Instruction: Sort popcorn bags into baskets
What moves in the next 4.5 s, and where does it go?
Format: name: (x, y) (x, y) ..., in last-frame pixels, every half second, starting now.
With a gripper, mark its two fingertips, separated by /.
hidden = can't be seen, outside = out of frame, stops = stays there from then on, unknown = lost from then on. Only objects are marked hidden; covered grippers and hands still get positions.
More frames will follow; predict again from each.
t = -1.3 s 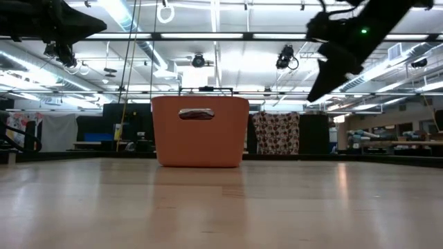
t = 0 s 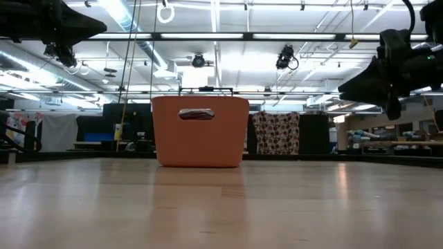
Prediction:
robot's left gripper: (106, 27)/(105, 26) (105, 25)/(105, 25) (94, 11)/(93, 11) outside outside outside outside stops

